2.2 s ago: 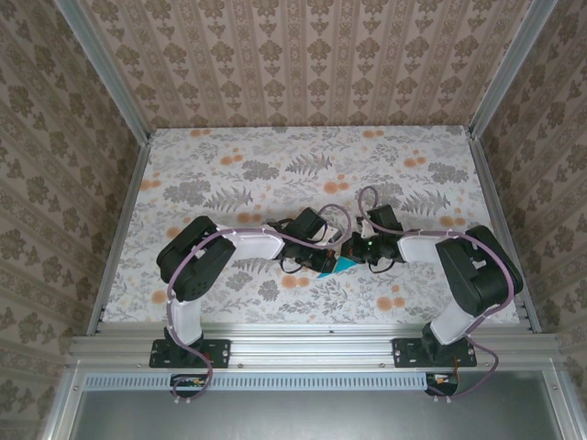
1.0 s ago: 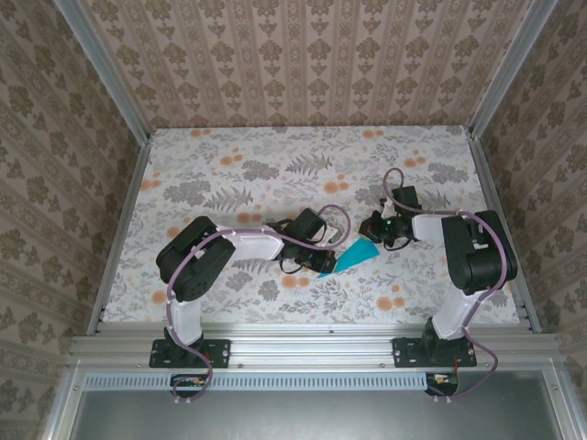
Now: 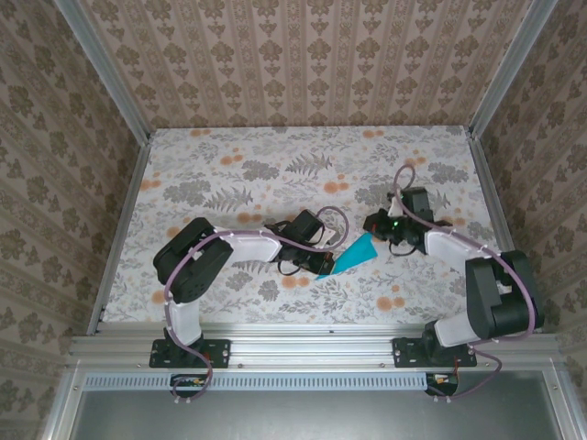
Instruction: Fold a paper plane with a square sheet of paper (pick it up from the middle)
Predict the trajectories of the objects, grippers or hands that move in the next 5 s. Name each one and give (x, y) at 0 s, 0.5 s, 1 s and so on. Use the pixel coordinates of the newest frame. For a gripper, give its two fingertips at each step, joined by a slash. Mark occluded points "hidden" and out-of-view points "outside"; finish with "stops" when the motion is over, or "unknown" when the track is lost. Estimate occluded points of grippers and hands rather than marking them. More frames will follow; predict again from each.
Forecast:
robot's left gripper: (329, 271)/(330, 271) (330, 271)/(330, 271) (329, 271)/(330, 271) (327, 273)/(327, 273) (322, 277)/(322, 277) (317, 283)/(317, 284) (310, 290)/(310, 290) (316, 274)/(316, 274) (324, 273)/(324, 273) (321, 278)/(322, 278) (322, 272)/(323, 273)
robot's right gripper: (362, 226)/(362, 226) (340, 258)/(341, 258) stops

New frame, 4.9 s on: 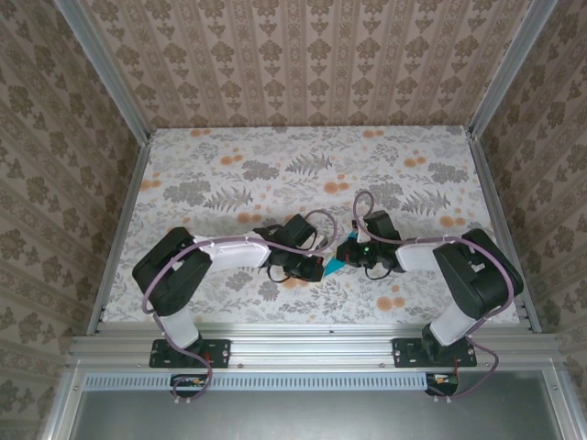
robot's left gripper: (320, 278)/(320, 278) (322, 258)/(332, 262) (329, 264)/(339, 270) (327, 268)/(331, 270) (329, 267)/(329, 267) stops
robot's right gripper: (336, 256)/(336, 256) (349, 245)/(355, 248) (368, 242)/(375, 247) (367, 247)/(374, 253) (357, 255)/(364, 263) (343, 260)/(353, 269) (338, 259)/(348, 269) (339, 258)/(349, 269) (334, 263)/(346, 274) (333, 260)/(343, 270) (332, 257)/(341, 267)

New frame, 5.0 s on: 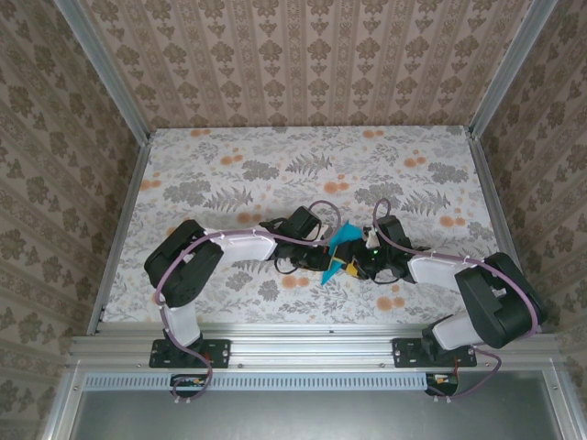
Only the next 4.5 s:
teal folded paper plane: (342, 248) (342, 247) (342, 246) (341, 245) (336, 246) (331, 250) (327, 251) (322, 249) stops
robot's left gripper: (327, 266)/(328, 266) (328, 266)/(328, 266) (330, 266)/(330, 266) (329, 263)/(331, 263) (309, 251)/(319, 251) (287, 252)/(299, 251) (287, 255)/(299, 254) (287, 250)/(300, 250) (268, 232)/(290, 237) (193, 221)/(227, 221)
robot's right gripper: (332, 257)/(341, 267) (331, 254)/(338, 262) (333, 259)/(336, 262) (334, 260)/(335, 260) (337, 253)/(337, 254) (336, 265)/(338, 265) (332, 264)/(336, 263) (326, 259)/(333, 257) (328, 244)/(340, 241) (364, 211)/(395, 208)

